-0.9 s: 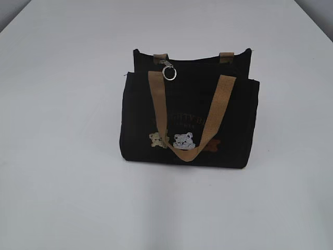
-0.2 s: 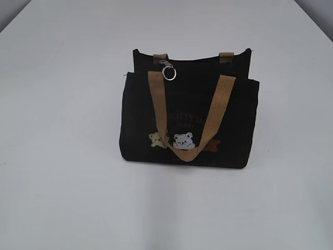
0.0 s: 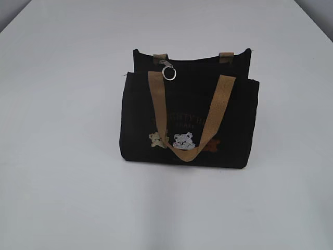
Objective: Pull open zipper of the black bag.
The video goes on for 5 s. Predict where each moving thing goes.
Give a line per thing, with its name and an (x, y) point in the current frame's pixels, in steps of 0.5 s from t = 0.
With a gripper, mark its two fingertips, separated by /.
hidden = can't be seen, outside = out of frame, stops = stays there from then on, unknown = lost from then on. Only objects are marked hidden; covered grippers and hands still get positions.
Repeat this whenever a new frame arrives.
silver ring zipper pull: (169, 71) (169, 71) (169, 71) (169, 71) (170, 70) (170, 71) (169, 70) (167, 67) (232, 68) hidden hidden
robot's left gripper: outside outside (102, 100)/(110, 117) (143, 96)/(149, 109) (151, 103)/(152, 105) (151, 103)/(153, 105) (151, 103)/(152, 105) (151, 103)/(152, 106) (153, 102)/(154, 105) (137, 104)/(148, 112) (78, 109)/(95, 111)
robot's right gripper: outside outside outside outside (210, 56)/(224, 45) (163, 55)/(177, 59) (165, 68)/(179, 73) (168, 68)/(171, 69) (245, 63)/(248, 63) (257, 77)/(274, 80) outside

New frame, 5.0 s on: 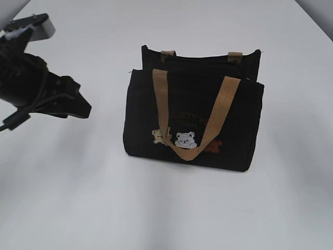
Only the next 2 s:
robot's left gripper: (78, 109)/(95, 111) outside outside stops

